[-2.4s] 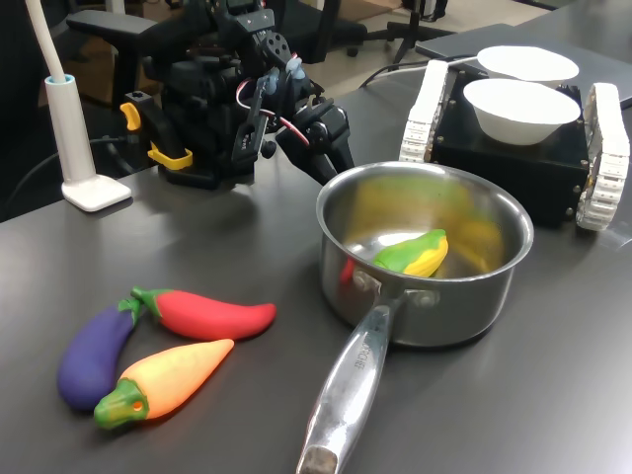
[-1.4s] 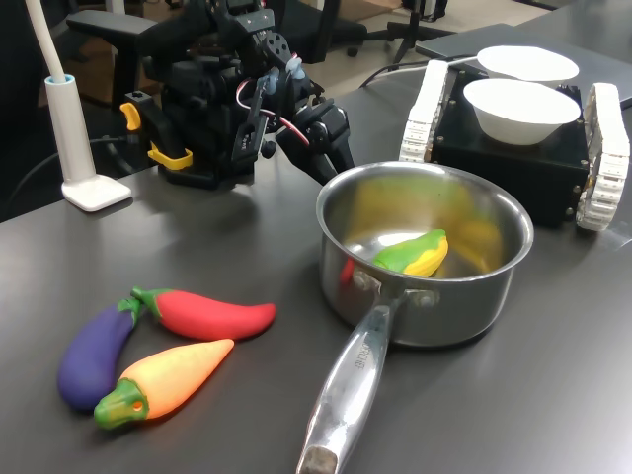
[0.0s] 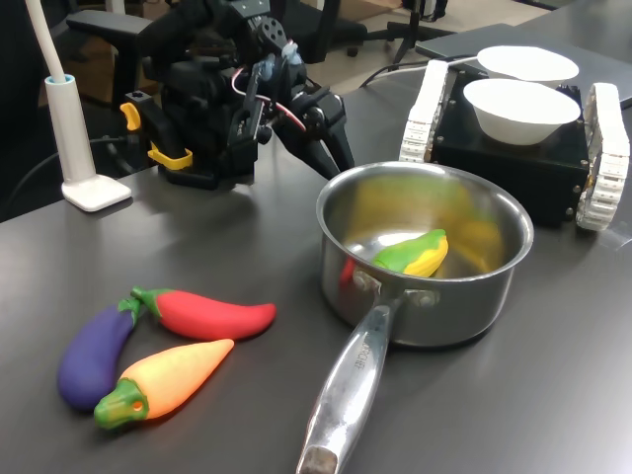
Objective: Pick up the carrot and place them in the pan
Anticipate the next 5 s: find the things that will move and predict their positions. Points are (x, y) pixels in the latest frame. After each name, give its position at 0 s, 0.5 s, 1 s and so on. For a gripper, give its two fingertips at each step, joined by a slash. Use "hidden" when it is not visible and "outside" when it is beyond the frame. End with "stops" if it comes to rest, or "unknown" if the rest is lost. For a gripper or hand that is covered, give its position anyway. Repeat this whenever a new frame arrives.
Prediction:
black robot gripper: (347, 187)/(354, 183) (327, 170)/(333, 167) (307, 154)/(312, 152) (288, 130)/(293, 129) (263, 92)/(269, 90) (237, 86)/(243, 85) (199, 97)/(206, 97) (160, 132)/(167, 131) (141, 182)/(152, 179) (136, 233)/(159, 231) (142, 278)/(180, 285)

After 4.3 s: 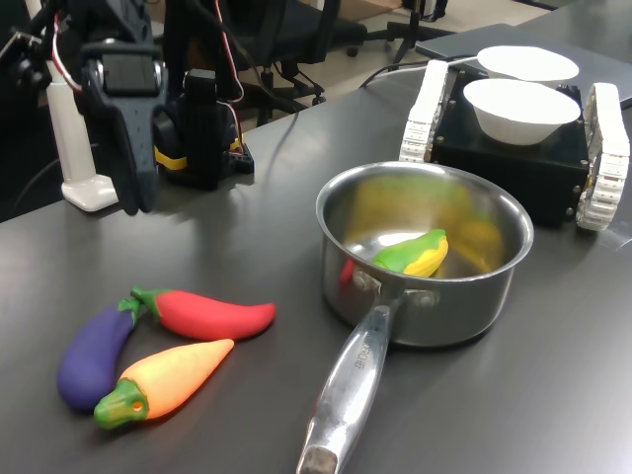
orange toy carrot: (164, 381) (164, 381) (164, 381) (164, 381) (163, 380) (162, 378) (159, 369) (150, 320) (149, 243) (155, 161) (210, 88)
black robot gripper: (131, 213)/(147, 210) (142, 262)/(178, 262) (142, 302)/(185, 319) (158, 333)/(207, 349) (156, 344)/(196, 364) (154, 355)/(185, 379) (152, 355)/(171, 377) (145, 311)/(156, 326) (147, 238)/(156, 250) (154, 160)/(161, 169) (210, 90)/(215, 96)

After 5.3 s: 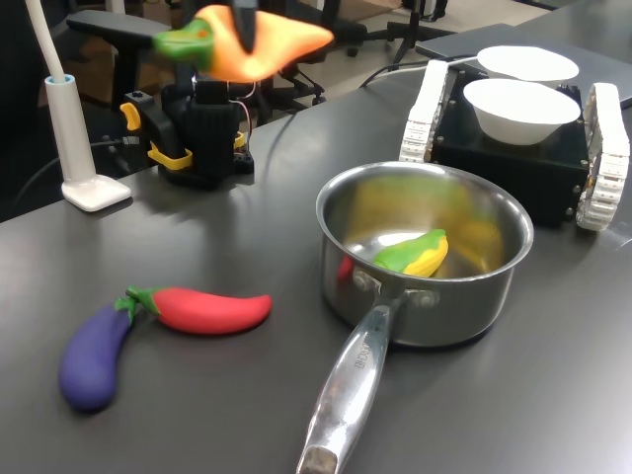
orange toy carrot: (243, 43) (298, 75) (353, 107) (408, 139) (420, 166) (432, 187) (433, 206) (442, 233) (451, 271) (442, 278) (442, 278)
black robot gripper: (243, 47)/(248, 52) (298, 78)/(304, 82) (353, 109)/(360, 111) (408, 140)/(416, 140) (421, 166)/(430, 167) (430, 188)/(440, 189) (427, 206)/(440, 209) (429, 213)/(456, 207) (436, 199)/(488, 170) (436, 152)/(484, 112) (424, 101)/(451, 72)

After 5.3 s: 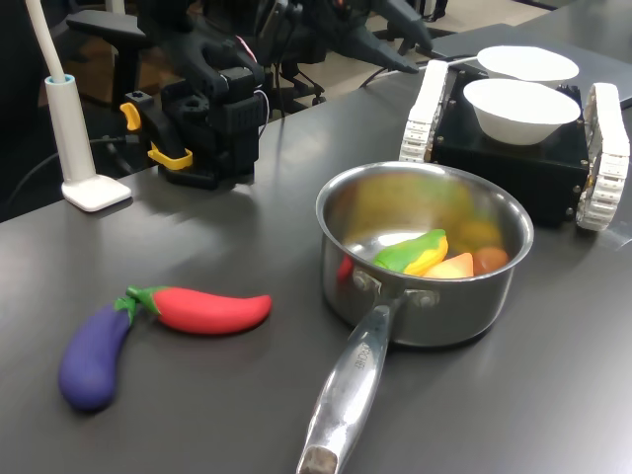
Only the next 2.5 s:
black robot gripper: (417, 71)/(432, 48) (396, 91)/(407, 76) (376, 111)/(382, 104) (363, 140)/(368, 135) (355, 173)/(362, 169) (349, 200)/(357, 197)

